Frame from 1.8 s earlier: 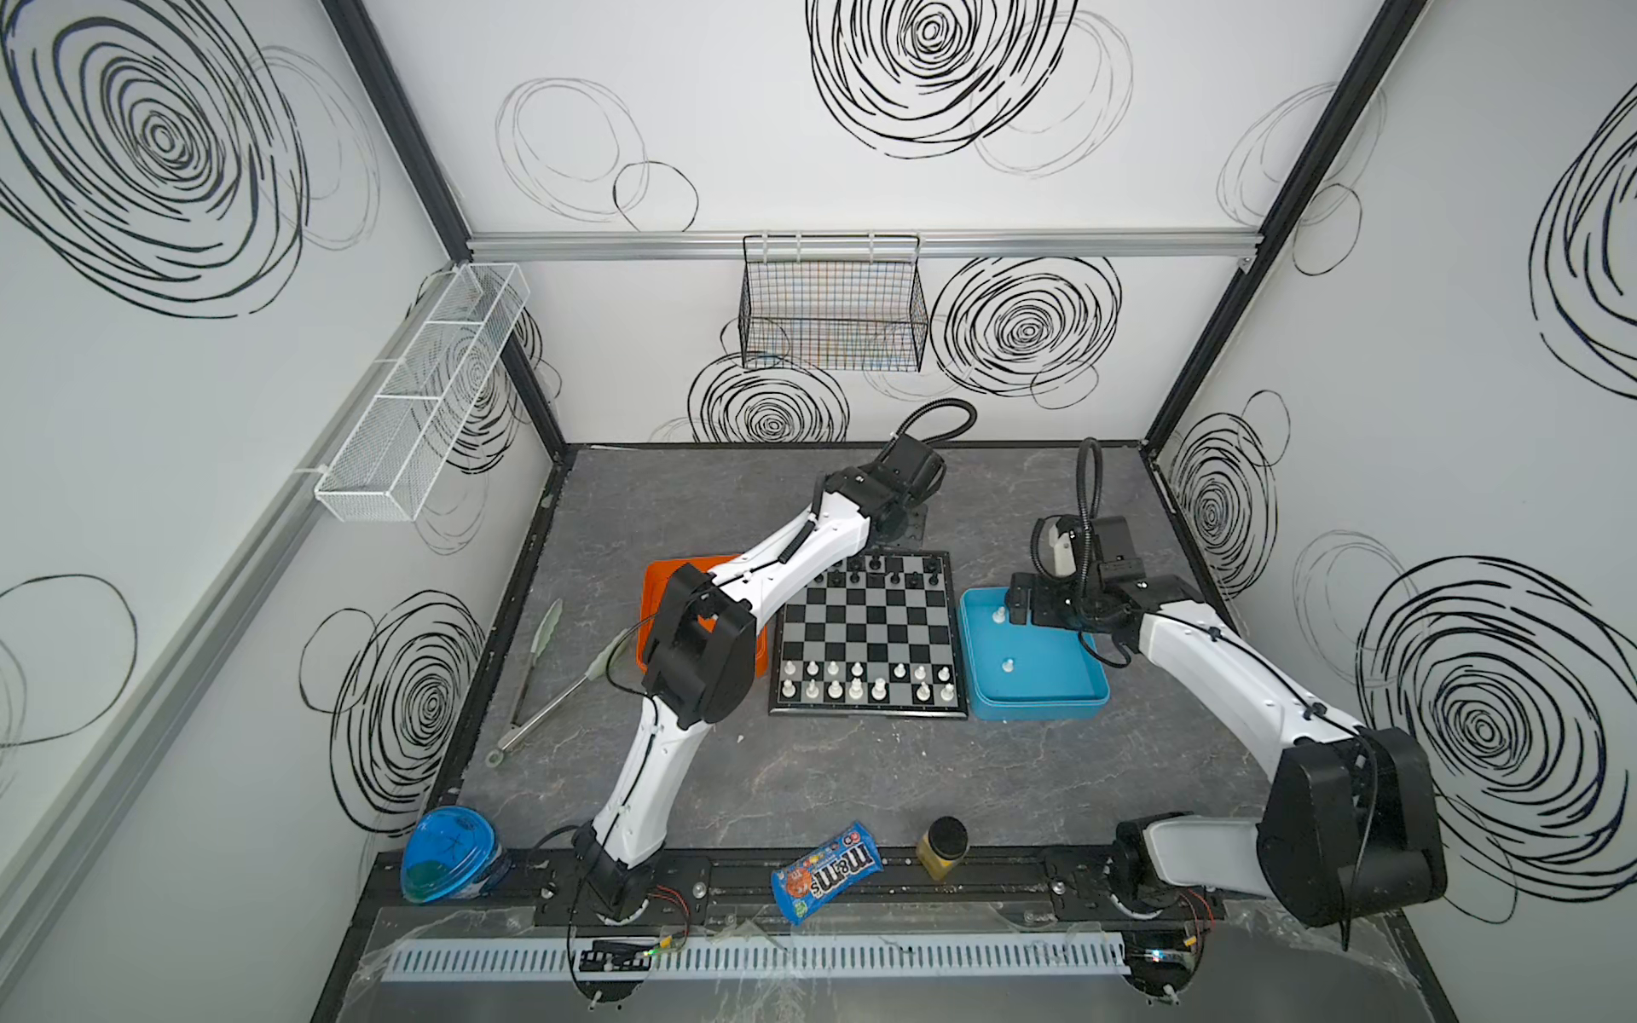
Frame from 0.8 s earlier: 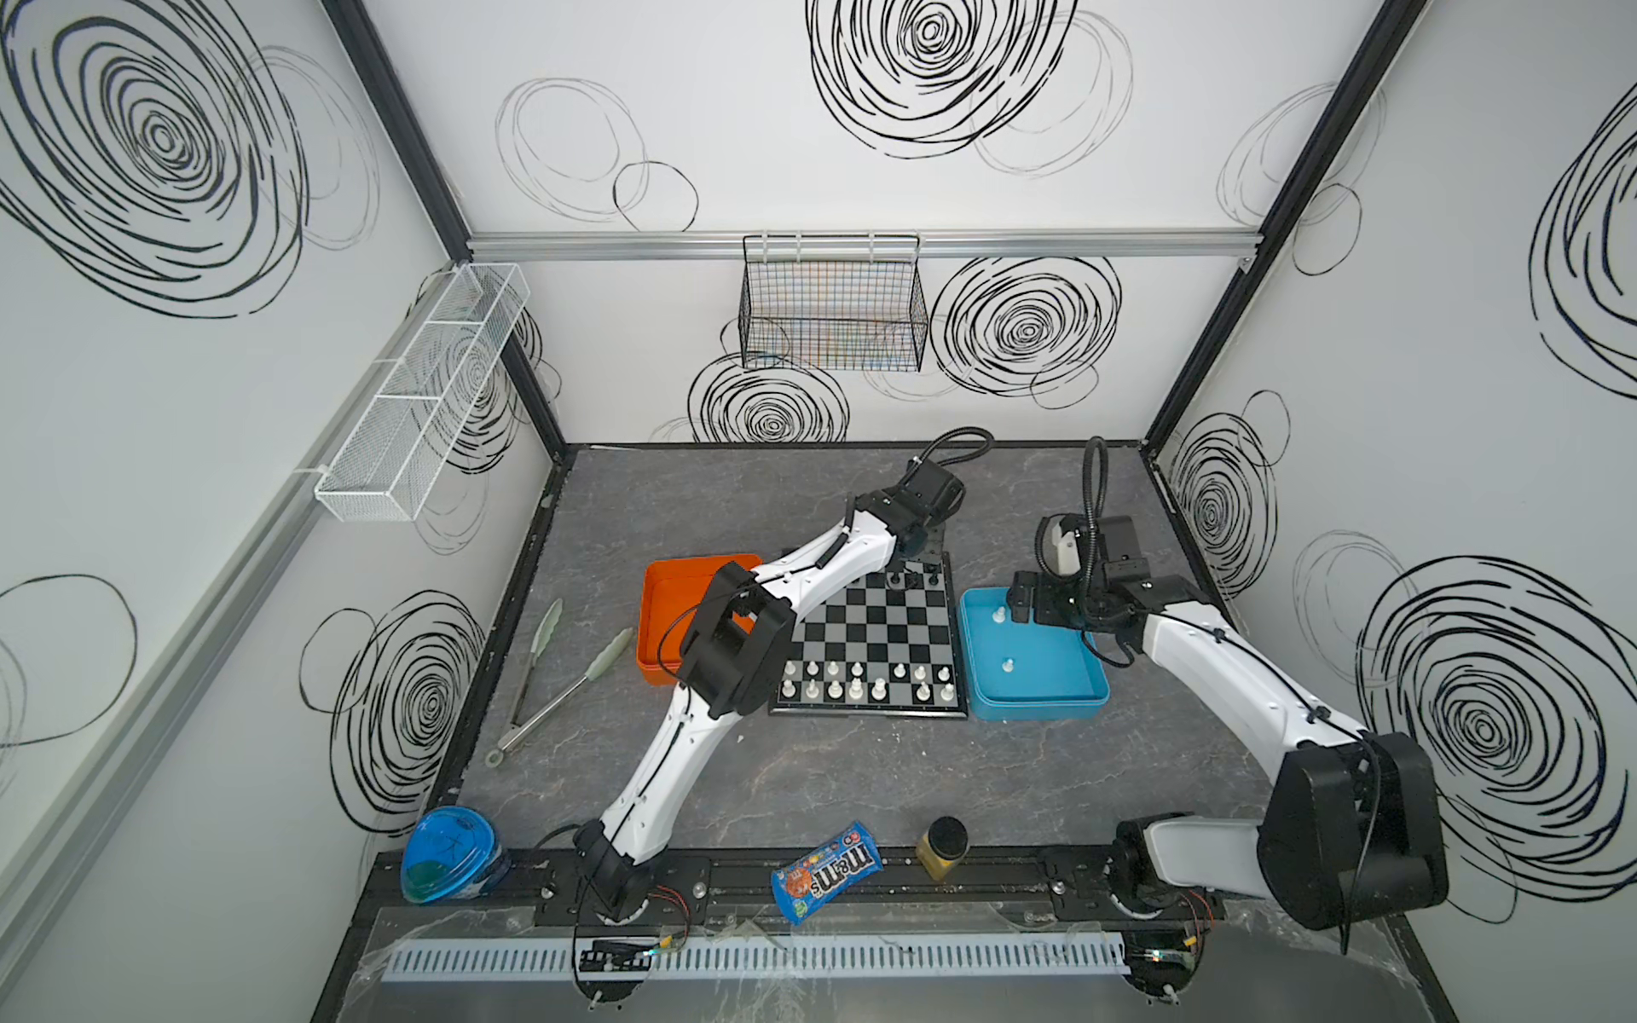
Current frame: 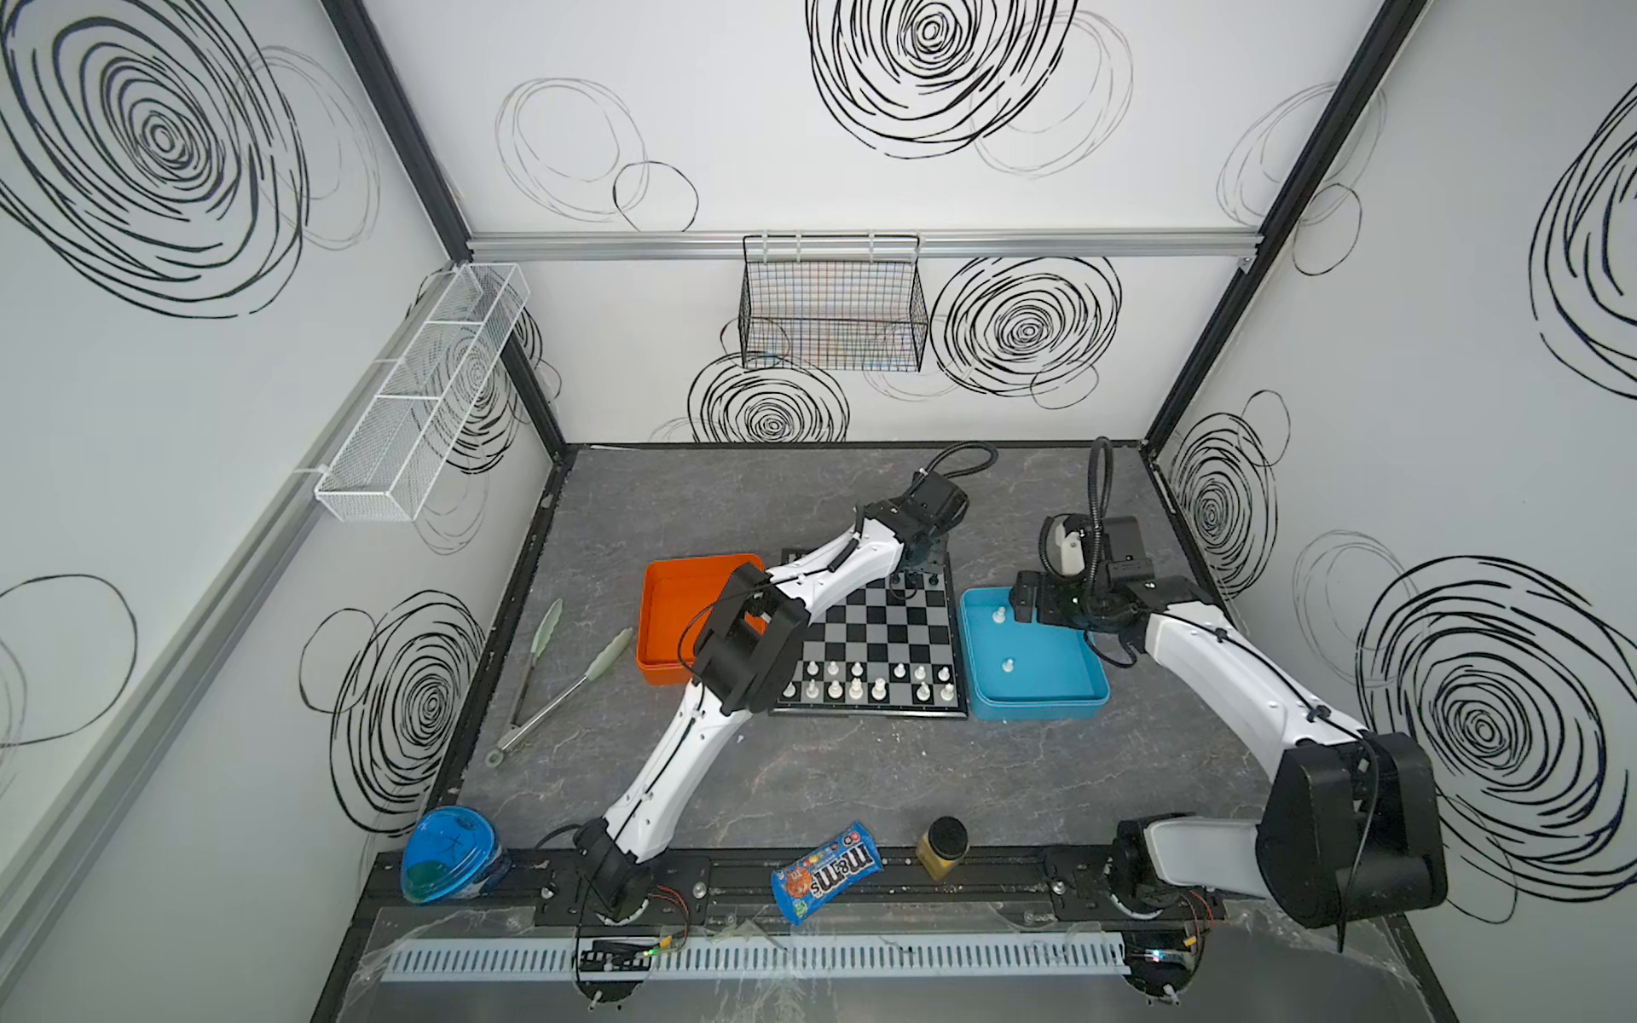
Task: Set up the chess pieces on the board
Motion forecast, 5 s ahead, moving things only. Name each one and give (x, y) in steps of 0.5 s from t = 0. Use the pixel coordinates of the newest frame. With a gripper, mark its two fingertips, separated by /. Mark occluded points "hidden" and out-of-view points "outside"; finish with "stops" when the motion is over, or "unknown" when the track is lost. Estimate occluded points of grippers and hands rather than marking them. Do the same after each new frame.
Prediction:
robot's left gripper: (915, 551)/(920, 551) (914, 551)/(920, 552) (914, 552)/(921, 554) (913, 553)/(924, 555) (916, 552)/(928, 554) (917, 551)/(929, 553) (909, 555)/(921, 558) (908, 560)/(921, 562) (910, 548)/(927, 551) (910, 521)/(934, 524) (774, 491)/(832, 487)

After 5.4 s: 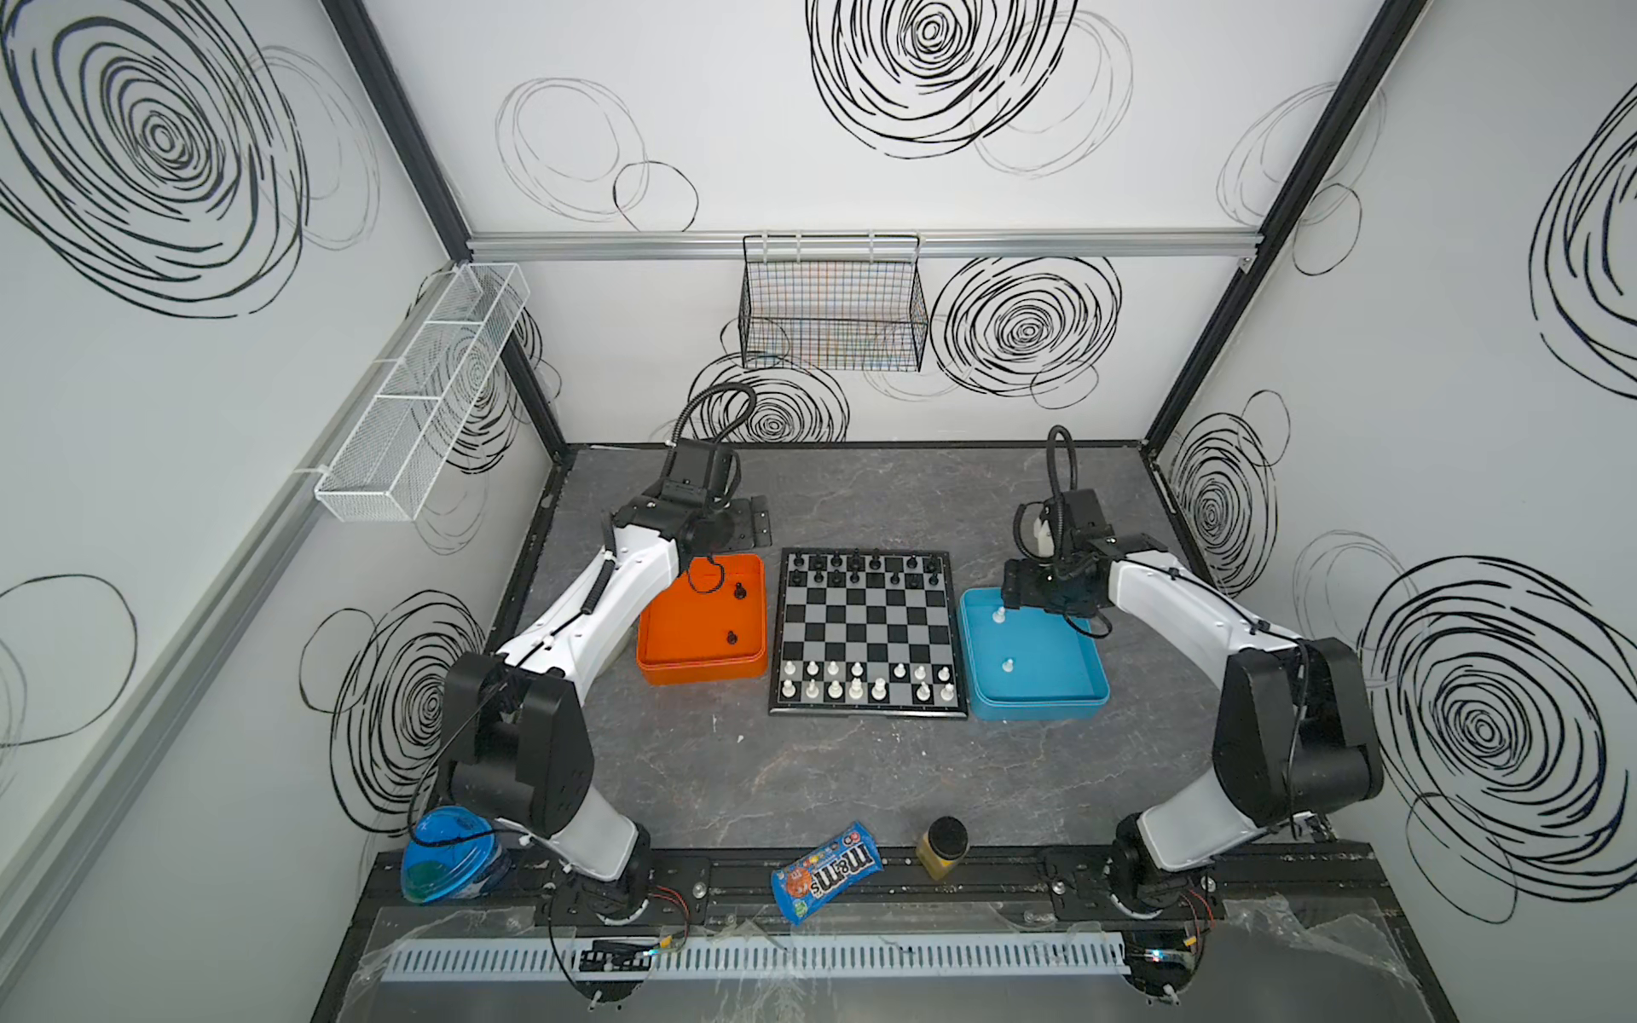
robot's left gripper: (702, 530)/(763, 522) (694, 539)/(752, 528) (691, 535)/(750, 525) (689, 537)/(748, 527) (690, 538)/(748, 527) (689, 538)/(748, 527) (681, 544)/(742, 533) (669, 557)/(731, 545) (661, 562)/(723, 550) stops
robot's right gripper: (996, 592)/(1045, 600) (989, 609)/(1016, 612) (989, 612)/(1006, 614) (989, 608)/(1001, 609) (991, 608)/(998, 609) (993, 610)/(997, 610) (995, 597)/(999, 597) (935, 619)/(939, 618) (901, 673)/(905, 672) stops

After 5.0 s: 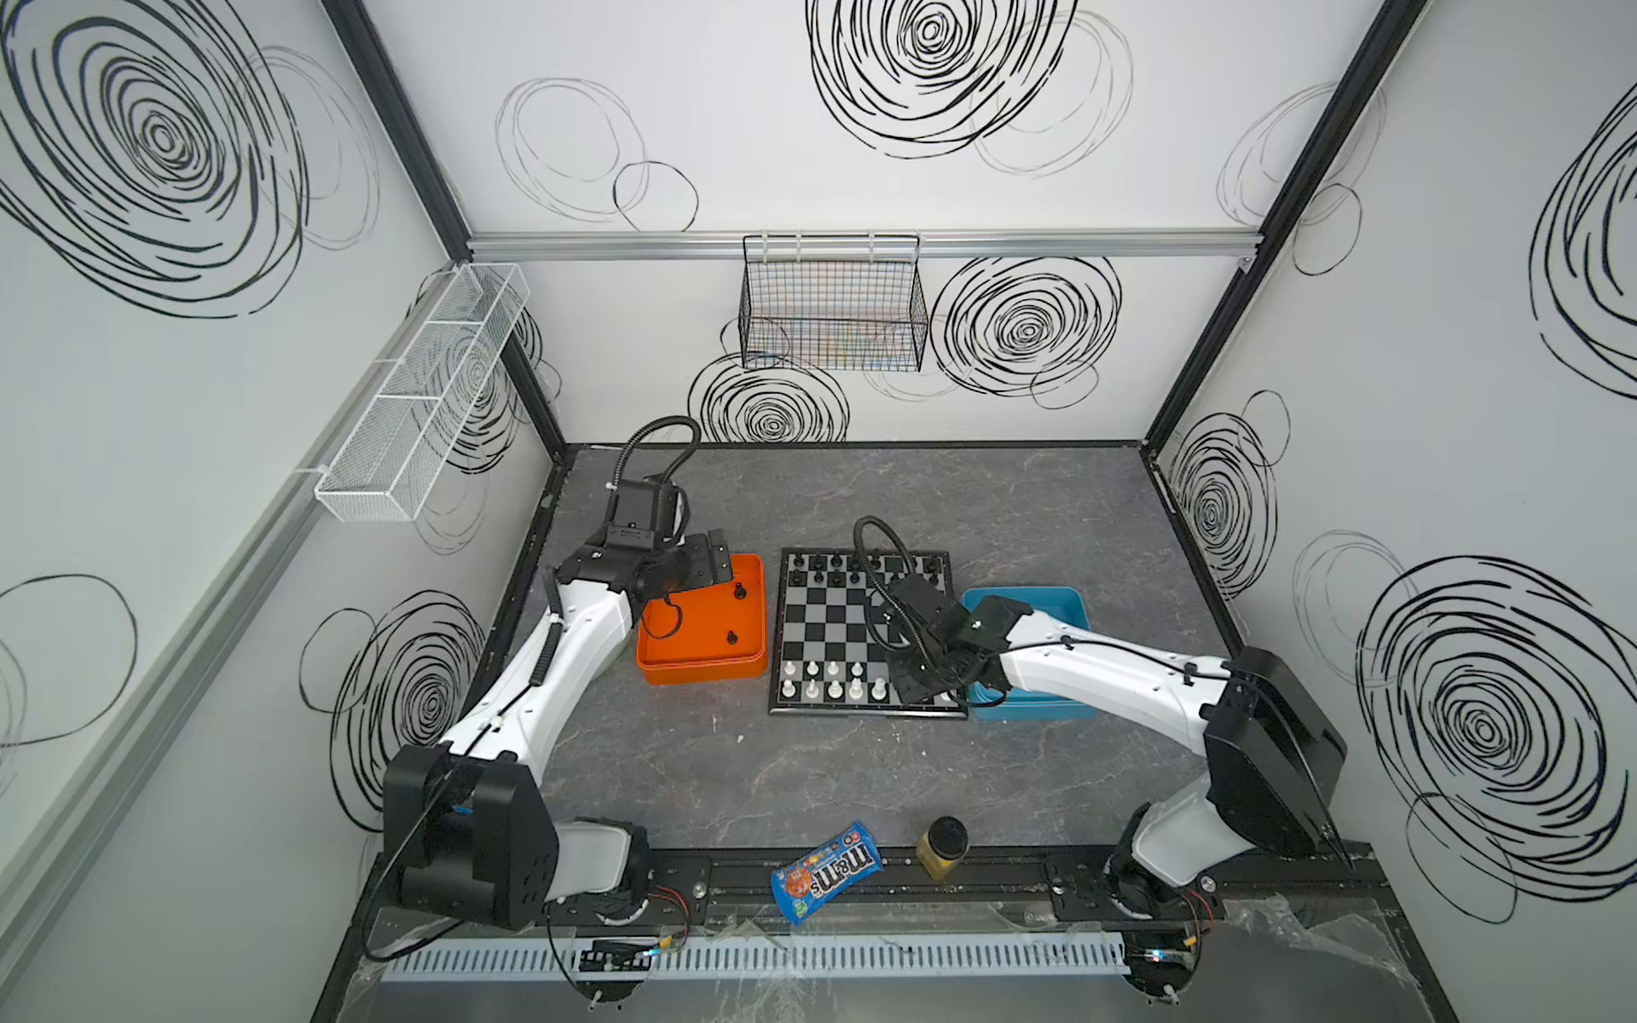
robot's left gripper: (663, 568)/(724, 556) (664, 569)/(725, 557) (665, 570)/(726, 558) (665, 571)/(726, 559) (665, 571)/(726, 559) (665, 571)/(726, 559) (666, 573)/(727, 560) (679, 562)/(739, 551) (730, 556)/(789, 554) stops
robot's right gripper: (891, 681)/(894, 680) (888, 685)/(892, 684) (886, 687)/(890, 686) (884, 688)/(889, 687) (882, 689)/(893, 687) (877, 687)/(895, 683) (878, 638)/(933, 632) (1001, 617)/(1057, 630) (1002, 645)/(1034, 652) (990, 658)/(1014, 663) (995, 663)/(1008, 665)

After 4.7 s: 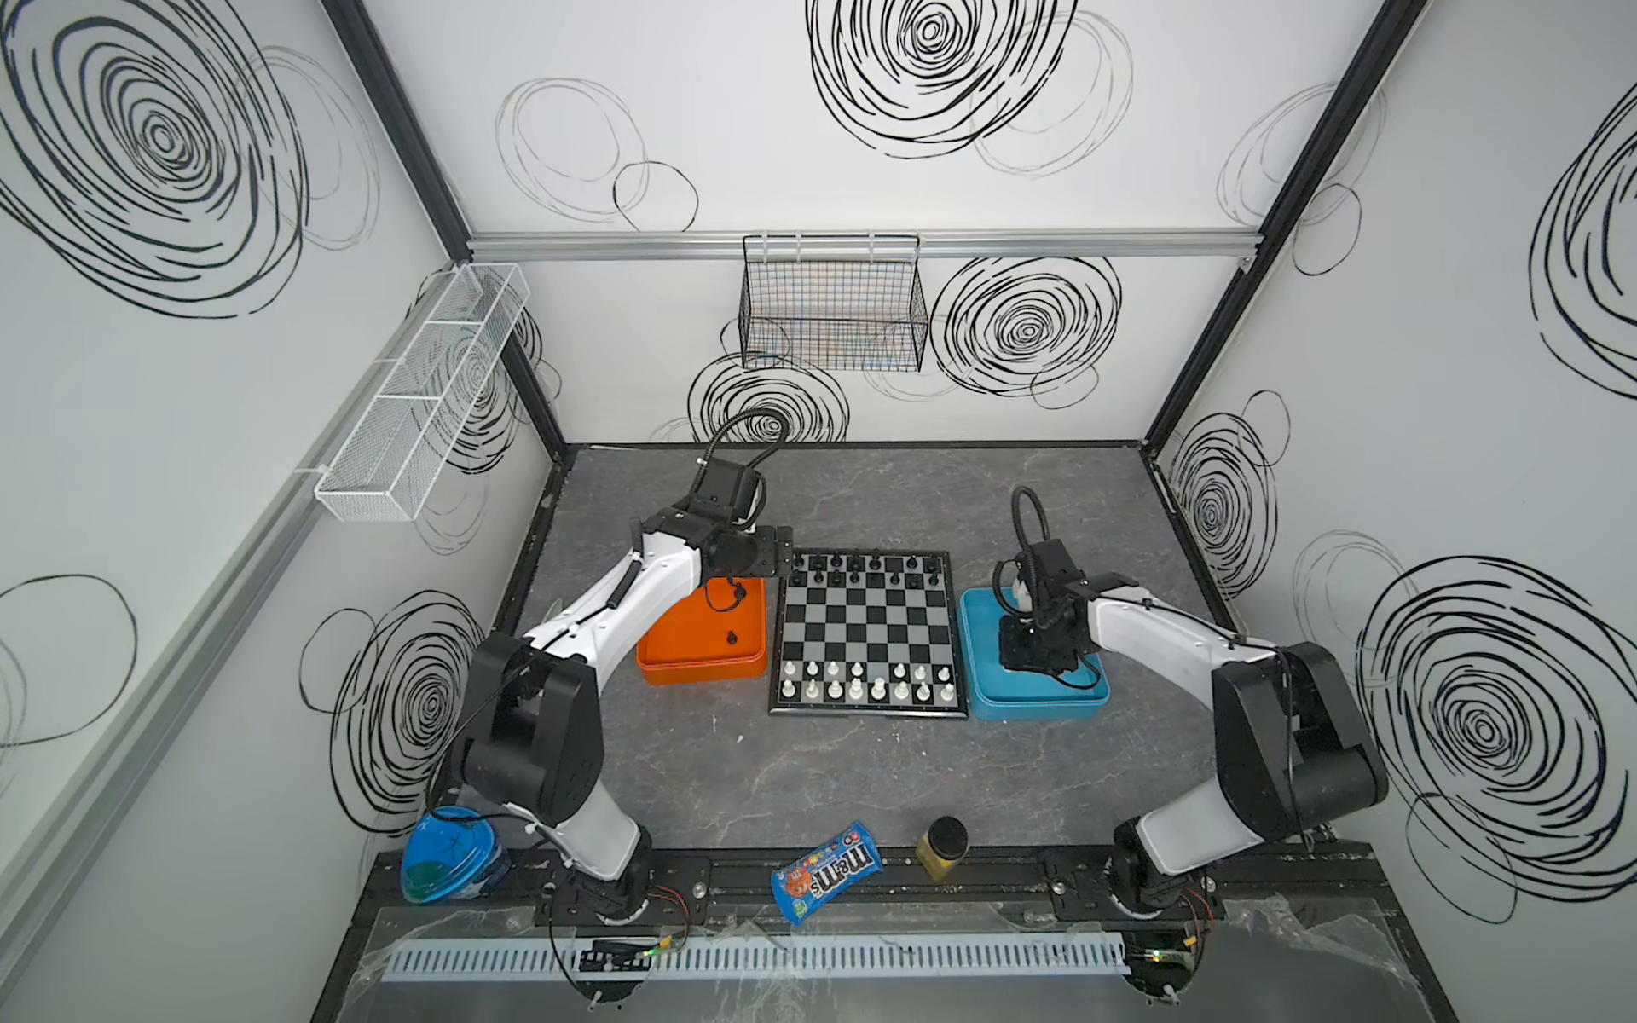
robot's left gripper: (729, 558)/(788, 555) (723, 563)/(782, 560) (722, 566)/(780, 562) (701, 556)/(760, 549) (667, 571)/(727, 558) (664, 578)/(724, 565) stops
robot's right gripper: (991, 659)/(1011, 663) (996, 664)/(1007, 666) (999, 660)/(1001, 661) (958, 597)/(961, 597) (875, 631)/(877, 631) (866, 655)/(868, 655) (862, 664)/(865, 663) stops

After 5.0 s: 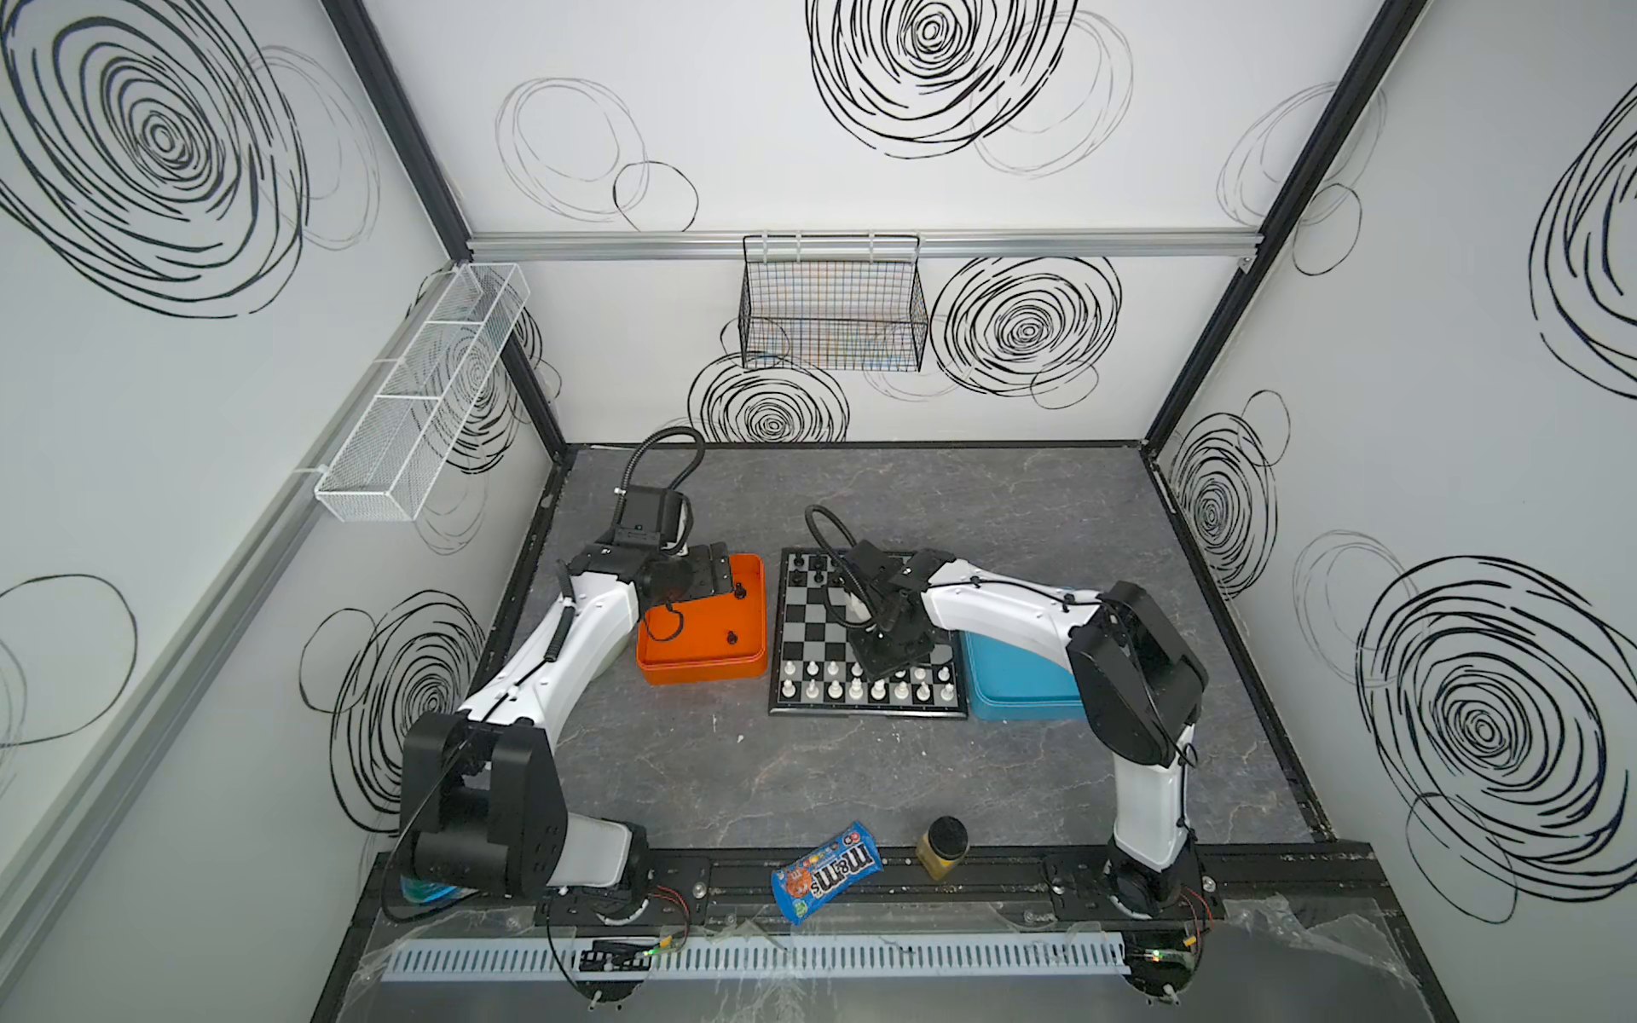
robot's right gripper: (861, 671)/(864, 670) (861, 671)/(864, 670) (861, 670)/(867, 668) (862, 669)/(871, 666) (863, 669)/(868, 667) (862, 671)/(867, 669) (860, 673)/(871, 669) (861, 674)/(872, 670) (857, 664)/(868, 661) (865, 622)/(880, 619) (951, 548)/(1006, 554)

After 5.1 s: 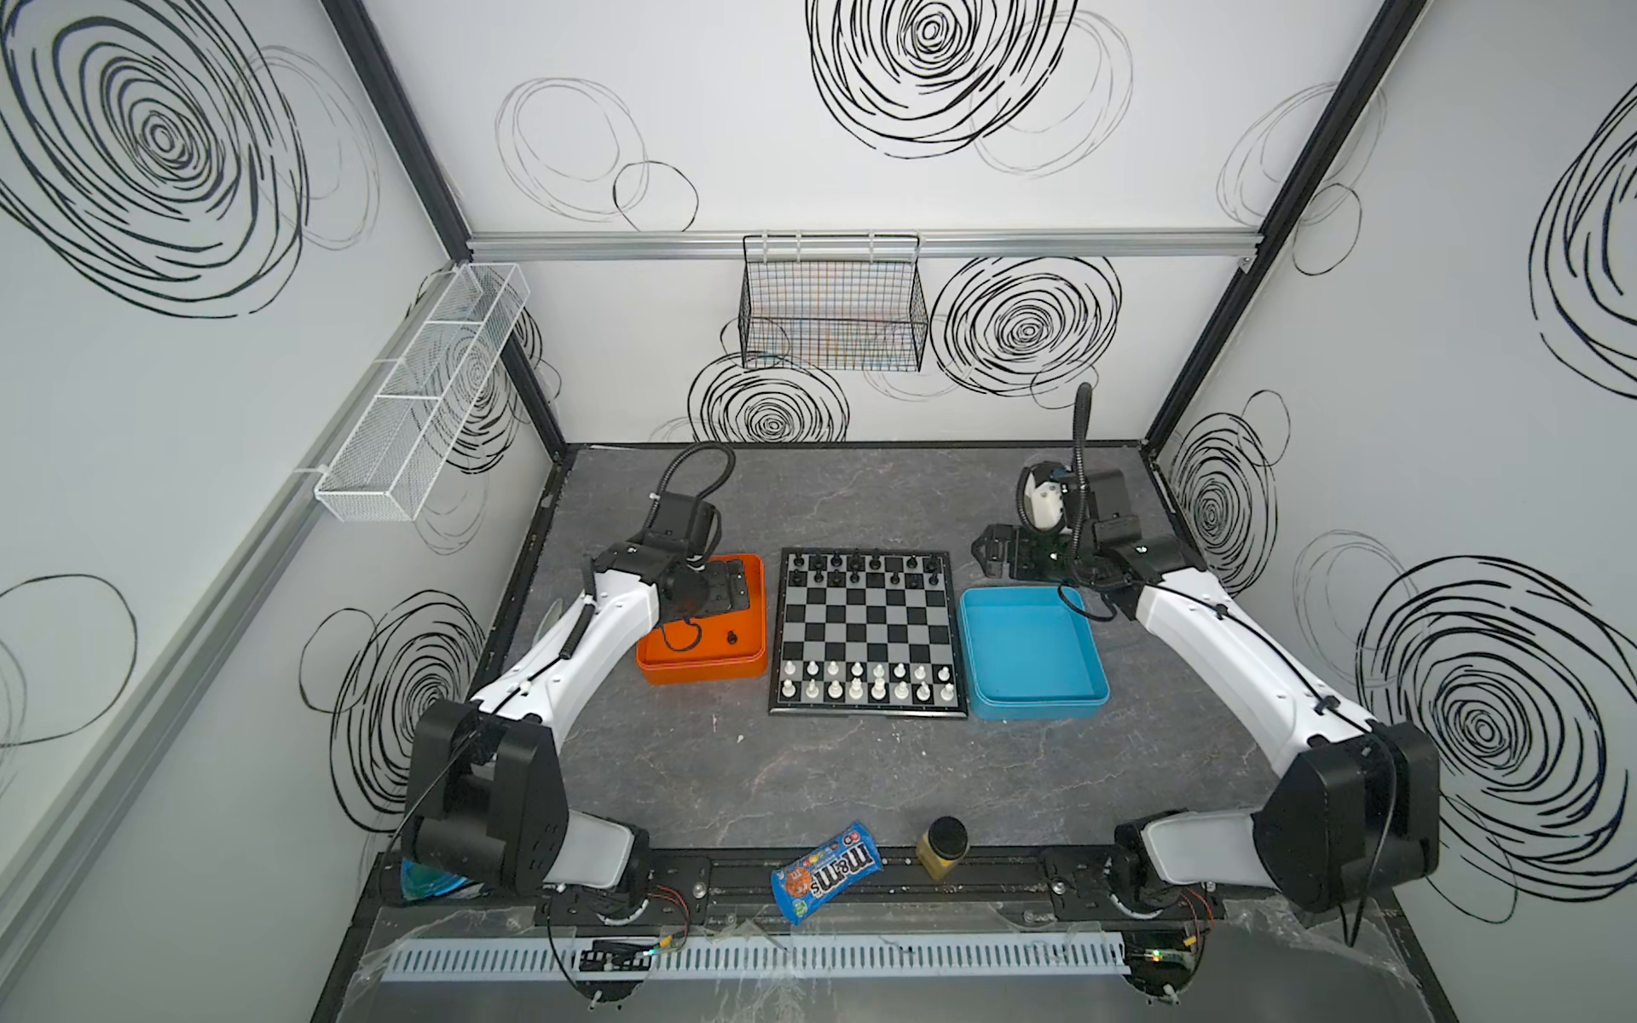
robot's left gripper: (674, 607)/(738, 594) (695, 629)/(749, 620) (694, 632)/(744, 622) (706, 633)/(741, 625) (718, 636)/(738, 632) (723, 634)/(737, 631) (727, 635)/(733, 633) (722, 618)/(728, 617) (730, 581)/(737, 580) (833, 531)/(841, 532) (862, 549)/(870, 550)

